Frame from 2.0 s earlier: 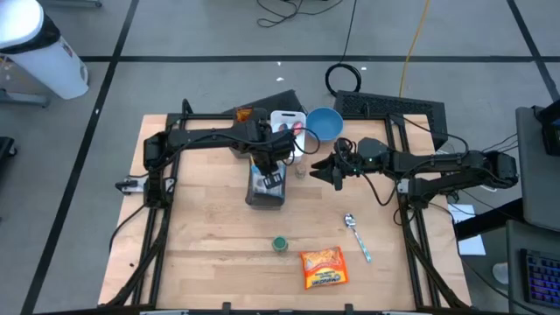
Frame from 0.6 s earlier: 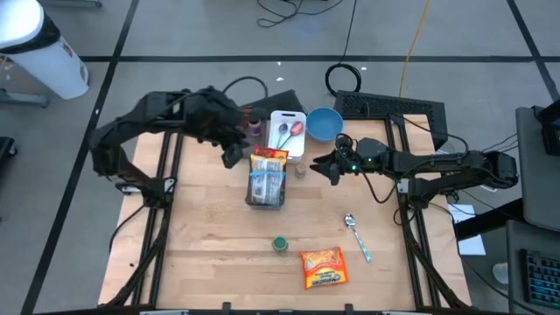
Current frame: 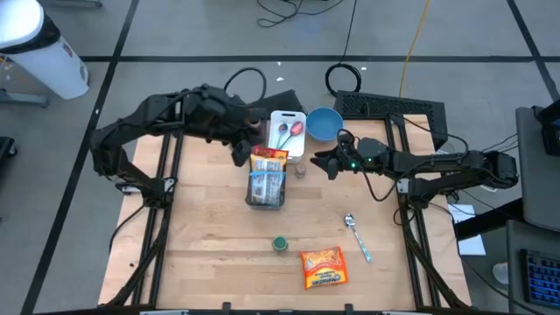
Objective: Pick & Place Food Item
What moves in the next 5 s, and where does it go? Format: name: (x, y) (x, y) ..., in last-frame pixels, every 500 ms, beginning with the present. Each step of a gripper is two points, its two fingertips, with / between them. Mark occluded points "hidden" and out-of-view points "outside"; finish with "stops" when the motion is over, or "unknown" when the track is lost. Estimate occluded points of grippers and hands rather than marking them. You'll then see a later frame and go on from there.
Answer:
robot's left gripper: (261, 133)/(264, 140) (275, 120)/(277, 129) (282, 106)/(285, 115) (284, 97)/(286, 106) (269, 150)/(271, 158) (260, 169)/(262, 175) (247, 165)/(249, 170) (247, 165)/(249, 170) (247, 162)/(249, 166) (247, 159)/(249, 163) (246, 156)/(249, 160)
robot's right gripper: (310, 159)/(314, 154) (310, 158)/(314, 154) (310, 158)/(314, 154) (309, 159)/(313, 153) (309, 167)/(310, 159) (305, 168)/(307, 156) (296, 183)/(300, 173) (299, 174)/(305, 164) (304, 177)/(312, 163) (305, 178)/(314, 164) (300, 183)/(309, 171)

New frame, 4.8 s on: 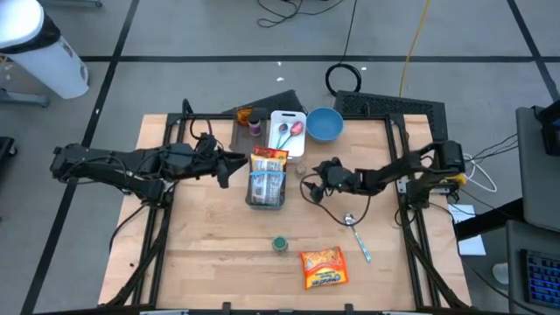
small clear spice jar: (300, 171) (300, 171) (298, 171) (297, 171) (296, 171) (294, 171) (294, 171) (294, 170) (294, 164) (293, 156) (302, 176)
robot's left gripper: (246, 155)/(249, 160) (246, 156)/(249, 160) (247, 157)/(249, 161) (247, 157)/(249, 161) (247, 157)/(249, 161) (247, 157)/(249, 161) (246, 158)/(249, 162) (246, 157)/(249, 161) (245, 153)/(248, 157) (258, 133)/(261, 133) (275, 147)/(277, 148)
robot's right gripper: (303, 182)/(311, 170) (294, 185)/(303, 173) (293, 179)/(303, 168) (291, 175)/(301, 163) (292, 177)/(299, 169) (291, 177)/(297, 170) (291, 178)/(295, 172) (291, 179)/(295, 172) (296, 172)/(299, 164) (296, 161)/(299, 153) (296, 158)/(298, 152)

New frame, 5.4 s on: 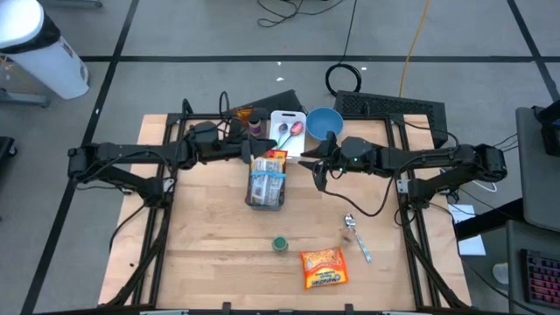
small clear spice jar: (347, 236) (394, 273) (405, 283) stops
robot's left gripper: (276, 142)/(277, 143) (276, 140)/(278, 143) (276, 138)/(278, 142) (278, 141)/(276, 147) (275, 164)/(275, 174) (244, 188)/(248, 206) (244, 222)/(250, 237) (270, 245)/(280, 259) (272, 243)/(283, 256) (278, 234)/(288, 249) (279, 232)/(289, 246)
robot's right gripper: (298, 162)/(300, 155) (298, 165)/(302, 155) (298, 166)/(302, 154) (298, 171)/(302, 158) (303, 175)/(303, 159) (297, 185)/(299, 170) (300, 209)/(300, 194) (310, 229)/(309, 213) (313, 232)/(311, 216) stops

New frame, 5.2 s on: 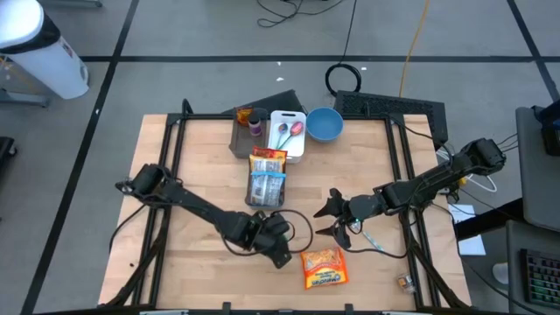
robot's left gripper: (280, 232)/(289, 247) (281, 235)/(288, 245) (277, 234)/(284, 244) (252, 187)/(260, 196) (230, 144)/(239, 152) (226, 102)/(235, 108) (240, 107)/(247, 114) (241, 113)/(248, 120) stops
robot's right gripper: (315, 233)/(314, 218) (315, 233)/(314, 218) (315, 233)/(314, 218) (313, 232)/(312, 217) (302, 204)/(302, 190) (300, 166)/(305, 157) (303, 157)/(310, 149) (306, 154)/(312, 146) stops

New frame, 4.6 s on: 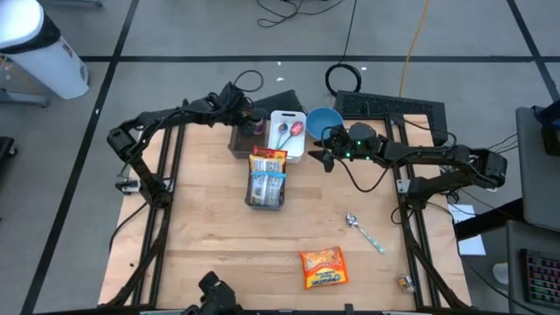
robot's left gripper: (244, 115)/(251, 121) (243, 115)/(251, 122) (241, 111)/(251, 118) (237, 93)/(247, 99) (219, 98)/(224, 107) (256, 137)/(257, 150) (283, 140)/(282, 151) (282, 146)/(285, 157) (280, 154)/(284, 165) stops
robot's right gripper: (308, 152)/(313, 144) (308, 152)/(313, 144) (308, 152)/(313, 144) (308, 152)/(313, 143) (308, 141)/(314, 134) (308, 139)/(310, 131) (345, 173)/(347, 158) (364, 216)/(367, 201) (358, 229)/(365, 218) stops

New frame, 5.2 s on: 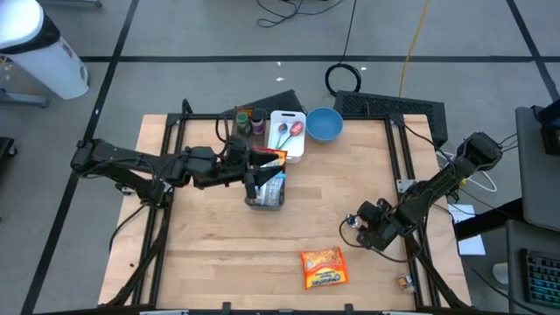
spoon with light blue handle: (364, 233) (364, 231) (363, 230) (359, 227) (341, 202) (326, 178) (311, 157) (298, 142) (289, 141) (289, 140) (285, 141)
robot's left gripper: (280, 156)/(284, 167) (280, 156)/(284, 167) (280, 156)/(284, 167) (279, 158)/(284, 169) (278, 157)/(283, 167) (288, 149)/(294, 157) (291, 146)/(297, 153) (291, 154)/(297, 165) (292, 150)/(298, 161) (293, 151)/(298, 162) (294, 154)/(298, 162)
robot's right gripper: (358, 229)/(363, 220) (358, 227)/(362, 221) (359, 224)/(360, 223) (356, 224)/(356, 224) (338, 205)/(338, 205) (318, 162)/(318, 162) (304, 160)/(304, 160) (301, 134)/(301, 134) (288, 138)/(288, 138) (289, 136)/(289, 136) (283, 142)/(283, 142)

